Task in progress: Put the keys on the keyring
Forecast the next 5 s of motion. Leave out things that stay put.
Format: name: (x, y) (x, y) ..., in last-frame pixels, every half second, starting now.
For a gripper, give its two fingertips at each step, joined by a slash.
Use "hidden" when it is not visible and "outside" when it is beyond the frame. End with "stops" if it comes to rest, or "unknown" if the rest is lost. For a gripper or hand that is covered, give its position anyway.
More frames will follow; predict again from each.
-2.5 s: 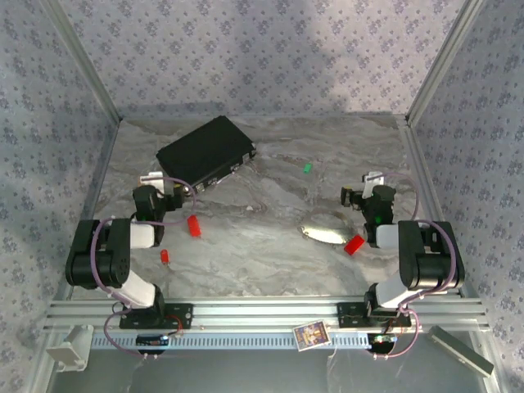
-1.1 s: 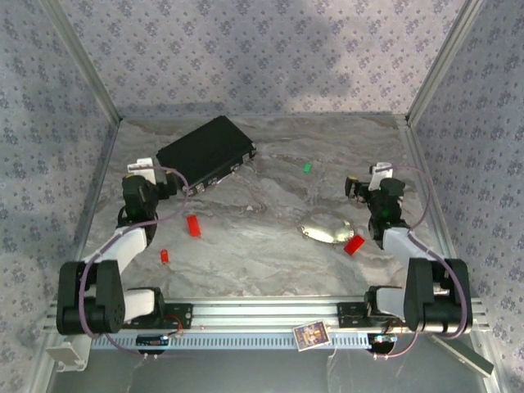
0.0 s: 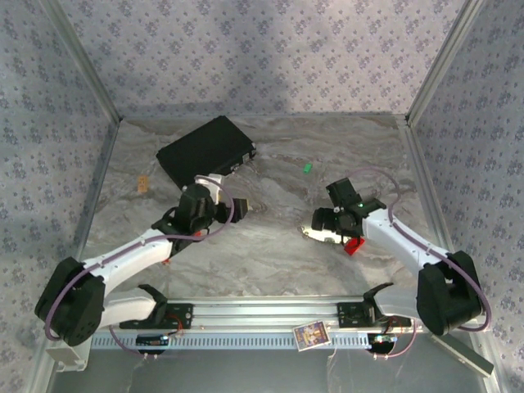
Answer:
metal keyring plate: (326, 228) (326, 228) (322, 228) (303, 227) (284, 226) (285, 226) (286, 226) (285, 227) (288, 227) (292, 227) (292, 227)
robot's left gripper: (220, 197)/(244, 200) (223, 202)/(247, 205) (221, 199)/(246, 201) (221, 199)/(245, 201) (218, 200)/(244, 200) (213, 196)/(240, 195) (223, 205)/(249, 204) (232, 207)/(259, 208) stops
robot's right gripper: (319, 223)/(344, 229) (340, 221)/(363, 231) (337, 225)/(356, 231) (309, 226)/(327, 229) (299, 225)/(319, 229) (320, 218)/(340, 226) (313, 221)/(328, 226) (313, 219)/(321, 222) (306, 221)/(319, 223) (319, 226)/(330, 226) (323, 227)/(334, 228)

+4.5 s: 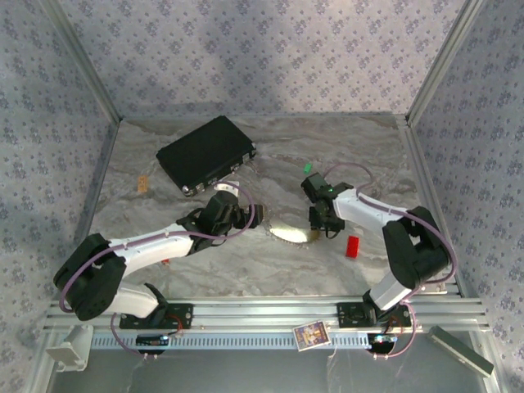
metal keyring plate: (292, 227) (292, 227) (292, 228) (292, 228) (292, 227) (289, 228) (287, 229) (287, 229) (287, 229) (284, 228) (280, 222)
robot's left gripper: (232, 207)/(258, 208) (232, 207)/(258, 209) (231, 206)/(257, 208) (231, 206)/(257, 208) (231, 206)/(257, 208) (229, 205)/(256, 207) (228, 205)/(255, 206) (227, 204)/(254, 206) (224, 203)/(252, 205) (220, 200)/(244, 203) (221, 186)/(239, 196)
robot's right gripper: (319, 226)/(330, 226) (323, 227)/(333, 228) (317, 215)/(325, 216) (315, 220)/(322, 221) (315, 219)/(316, 219) (311, 216)/(311, 216) (308, 219)/(309, 219) (307, 219)/(309, 218) (309, 220)/(310, 220) (306, 218)/(307, 218) (287, 199)/(287, 199)

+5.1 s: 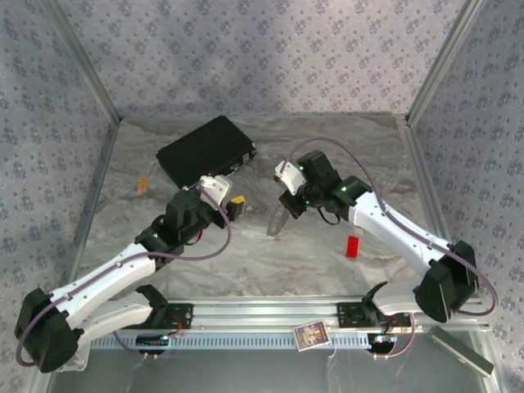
metal keyring plate: (279, 221) (264, 224) (264, 235) (265, 241) (265, 242) (264, 241) (264, 239) (262, 243) (261, 244) (262, 233) (262, 219)
robot's left gripper: (225, 186)/(241, 197) (245, 200)/(250, 210) (254, 214)/(256, 221) (258, 221)/(259, 227) (259, 225)/(259, 227) (260, 225)/(260, 226) (260, 228)/(260, 228) (260, 229)/(260, 229) (259, 227)/(260, 230) (259, 227)/(259, 227) (255, 203)/(255, 203)
robot's right gripper: (282, 198)/(282, 198) (270, 208)/(270, 207) (263, 216)/(263, 215) (260, 220)/(260, 220) (259, 223)/(259, 223) (258, 225)/(258, 217) (272, 229)/(274, 217) (264, 227)/(265, 221) (263, 229)/(263, 228) (267, 227)/(269, 219) (262, 239)/(263, 234)

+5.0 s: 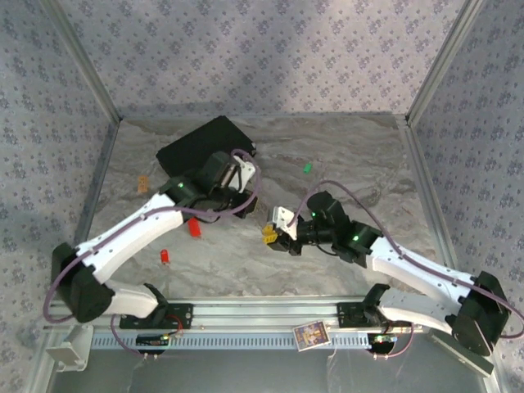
metal keyring plate: (262, 219) (262, 221) (268, 222) (261, 217) (254, 211) (257, 215) (260, 218) (263, 221) (266, 223) (265, 225) (257, 231)
robot's left gripper: (255, 203)/(255, 203) (261, 206)/(261, 206) (263, 208)/(263, 208) (254, 209)/(254, 209) (242, 197)/(242, 197) (246, 201)/(246, 201) (247, 205)/(248, 205) (245, 207)/(252, 204) (211, 181)/(236, 172) (209, 198)/(232, 193) (216, 197)/(238, 193)
robot's right gripper: (263, 239)/(264, 233) (261, 231)/(263, 227) (268, 223)/(271, 218) (273, 225)/(276, 219) (294, 224)/(303, 216) (282, 229)/(292, 218) (275, 226)/(280, 217) (271, 224)/(271, 223) (274, 226)/(274, 226) (272, 221)/(273, 221) (263, 227)/(264, 227)

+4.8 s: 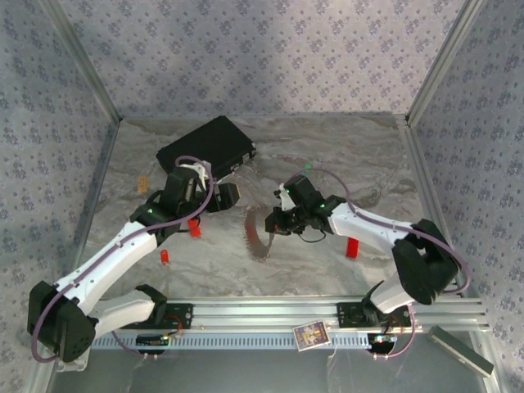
robot's left gripper: (214, 196)/(236, 191) (217, 199)/(239, 195) (216, 198)/(238, 196) (211, 199)/(235, 196) (208, 201)/(231, 198) (208, 201)/(230, 198) (208, 201)/(230, 198) (208, 201)/(230, 197) (206, 201)/(229, 197) (201, 200)/(224, 196) (201, 200)/(224, 196)
robot's right gripper: (265, 229)/(266, 229) (263, 223)/(263, 223) (276, 224)/(288, 226) (275, 242)/(286, 241) (261, 250)/(268, 250) (260, 253)/(266, 254) (260, 257)/(265, 258) (261, 257)/(261, 257) (273, 261)/(274, 261) (280, 265)/(280, 265) (274, 265)/(279, 263)

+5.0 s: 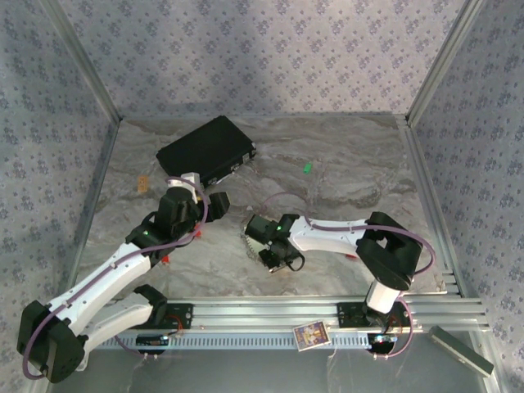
robot's left gripper: (201, 200)/(224, 196) (201, 200)/(224, 196) (201, 200)/(224, 196) (205, 192)/(226, 192) (225, 179)/(234, 184) (248, 215)/(252, 226) (253, 218)/(255, 228) (252, 224)/(254, 234) (255, 233)/(255, 233) stops
robot's right gripper: (275, 265)/(279, 263) (273, 261)/(275, 260) (274, 260)/(274, 260) (266, 244)/(266, 244) (270, 215)/(270, 215) (266, 218)/(266, 218) (260, 226)/(260, 226) (258, 227)/(258, 227) (254, 230)/(254, 229) (269, 228)/(273, 216) (266, 238)/(267, 229)

